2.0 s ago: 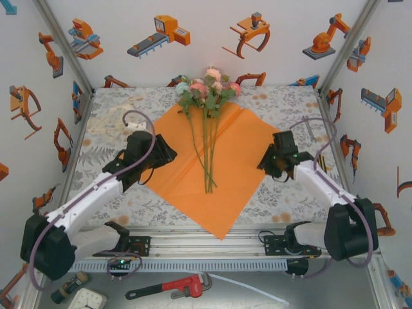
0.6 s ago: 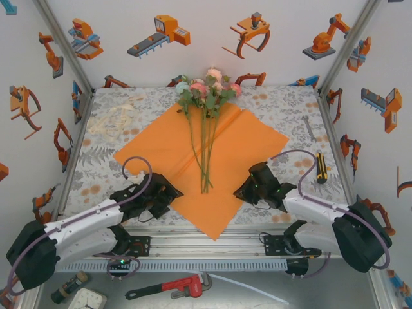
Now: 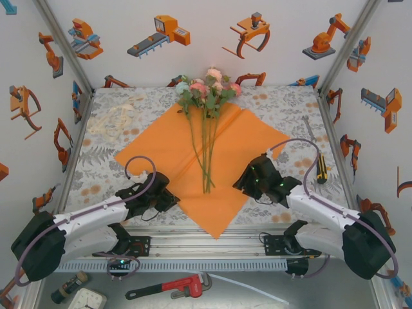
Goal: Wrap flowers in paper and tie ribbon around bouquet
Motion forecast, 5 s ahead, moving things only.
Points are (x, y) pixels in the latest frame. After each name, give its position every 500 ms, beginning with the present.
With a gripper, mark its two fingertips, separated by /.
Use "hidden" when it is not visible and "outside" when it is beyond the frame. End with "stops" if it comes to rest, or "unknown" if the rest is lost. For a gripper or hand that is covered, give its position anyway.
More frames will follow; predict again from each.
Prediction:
orange wrapping paper: (204, 158) (205, 157) (206, 155) (204, 150) (204, 148) (203, 148) (203, 149) (204, 149) (203, 151) (203, 156) (203, 157)
robot's left gripper: (166, 193)/(169, 190) (171, 190)/(171, 189) (172, 189)/(175, 185) (185, 168)/(200, 174) (181, 173)/(196, 190) (198, 171)/(199, 171) (195, 165)/(195, 165) (192, 168)/(192, 168) (192, 184)/(192, 184) (185, 180)/(185, 180) (177, 173)/(184, 174)
robot's right gripper: (242, 177)/(250, 183) (245, 187)/(258, 195) (240, 184)/(243, 189) (239, 176)/(239, 176) (240, 173)/(240, 173) (243, 154)/(253, 162) (241, 171)/(255, 160) (226, 178)/(231, 173) (229, 184)/(229, 184) (230, 182)/(230, 182) (229, 173)/(237, 170)

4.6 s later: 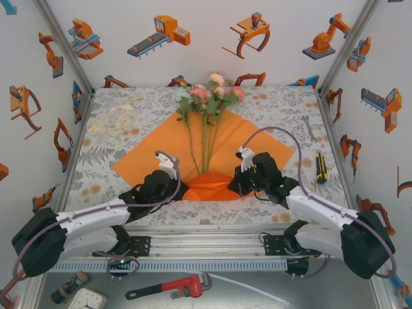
robot's left gripper: (185, 175)/(185, 175) (175, 172)/(184, 174) (169, 163)/(185, 165) (182, 170)/(193, 173) (186, 161)/(199, 164) (188, 160)/(200, 163) (188, 157)/(201, 160) (191, 183)/(195, 184) (182, 184)/(187, 185) (182, 183)/(185, 184) (176, 184)/(182, 184)
robot's right gripper: (230, 177)/(230, 177) (230, 172)/(238, 170) (237, 161)/(251, 159) (222, 174)/(234, 173) (210, 179)/(222, 176) (228, 170)/(241, 167) (217, 180)/(225, 180) (220, 179)/(229, 179) (236, 181)/(246, 183) (245, 179)/(255, 183) (259, 181)/(271, 185)

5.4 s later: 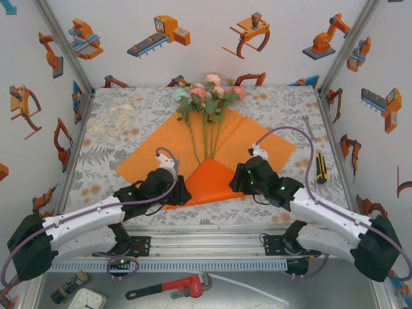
orange wrapping paper: (206, 160) (206, 160) (206, 160) (207, 160) (209, 158) (211, 158) (212, 157) (213, 155) (218, 153) (222, 149) (223, 149)
robot's left gripper: (181, 183)/(189, 184) (181, 188)/(189, 190) (136, 170)/(154, 163) (110, 187)/(126, 171) (125, 166)/(135, 154) (141, 159)/(149, 151) (146, 158)/(147, 157) (147, 152)/(147, 151) (155, 144)/(156, 143) (159, 132)/(160, 131) (164, 130)/(165, 129)
robot's right gripper: (235, 174)/(245, 175) (250, 181)/(260, 183) (228, 160)/(239, 160) (194, 168)/(204, 163) (193, 171)/(202, 165) (192, 171)/(201, 165) (190, 170)/(201, 165) (195, 183)/(206, 176) (192, 181)/(204, 174) (199, 183)/(210, 176) (203, 175)/(216, 169)

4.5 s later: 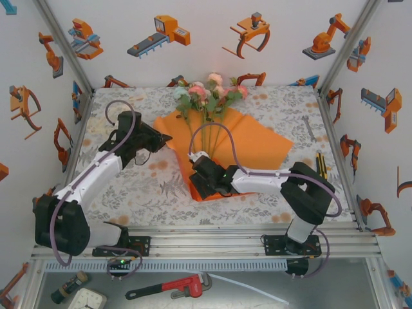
robot's left gripper: (160, 132)/(160, 131) (164, 130)/(165, 129) (172, 127)/(172, 127) (171, 122)/(176, 116) (156, 131)/(166, 127) (180, 143)/(186, 141) (180, 141)/(187, 139) (174, 139)/(181, 136) (165, 128)/(171, 125) (150, 112)/(155, 108) (177, 130)/(184, 128)
robot's right gripper: (199, 183)/(210, 176) (203, 175)/(216, 169) (193, 175)/(205, 172) (202, 166)/(203, 166) (209, 167)/(216, 166) (213, 170)/(226, 170) (196, 173)/(202, 172) (203, 178)/(207, 178) (199, 172)/(204, 172) (199, 177)/(206, 177) (209, 168)/(217, 168)

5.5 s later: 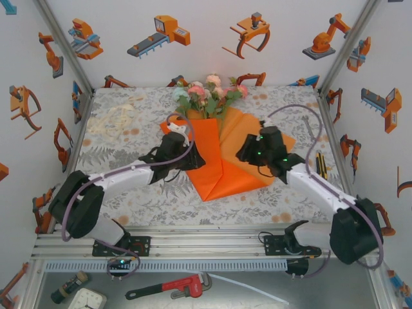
orange wrapping paper: (227, 150) (227, 150) (226, 149) (225, 149) (222, 148) (218, 148) (219, 147) (220, 147) (221, 147) stops
robot's left gripper: (195, 152)/(202, 152) (213, 169)/(219, 170) (213, 169)/(219, 170) (213, 169)/(219, 170) (213, 169)/(219, 170) (213, 169)/(219, 169) (213, 169)/(219, 170) (213, 169)/(222, 171) (211, 168)/(222, 171) (211, 163)/(223, 167) (217, 161)/(228, 166)
robot's right gripper: (243, 146)/(253, 149) (265, 176)/(277, 186) (257, 171)/(266, 180) (243, 170)/(257, 174) (255, 174)/(261, 176) (235, 170)/(246, 168) (257, 166)/(259, 166) (236, 164)/(245, 163) (255, 164)/(269, 166) (263, 166)/(276, 170) (272, 162)/(284, 171)

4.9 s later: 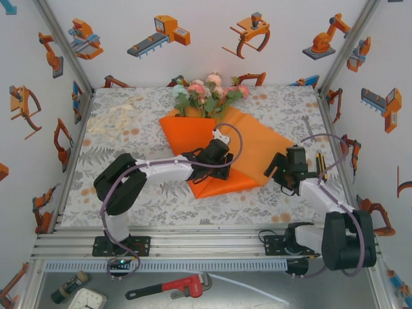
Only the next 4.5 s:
orange wrapping paper: (223, 149) (223, 149) (222, 149) (222, 149) (222, 148) (222, 148) (219, 146) (214, 143) stops
robot's left gripper: (217, 159)/(229, 163) (217, 161)/(228, 165) (218, 161)/(228, 165) (219, 161)/(229, 165) (219, 161)/(229, 165) (219, 161)/(229, 165) (220, 161)/(230, 165) (223, 162)/(233, 166) (223, 159)/(233, 164) (203, 151)/(215, 154)
robot's right gripper: (273, 166)/(286, 174) (265, 155)/(274, 165) (286, 142)/(297, 155) (289, 132)/(298, 143) (277, 137)/(281, 149) (269, 152)/(271, 156) (255, 148)/(255, 148) (254, 126)/(254, 126) (245, 128)/(245, 129) (243, 127)/(244, 128)

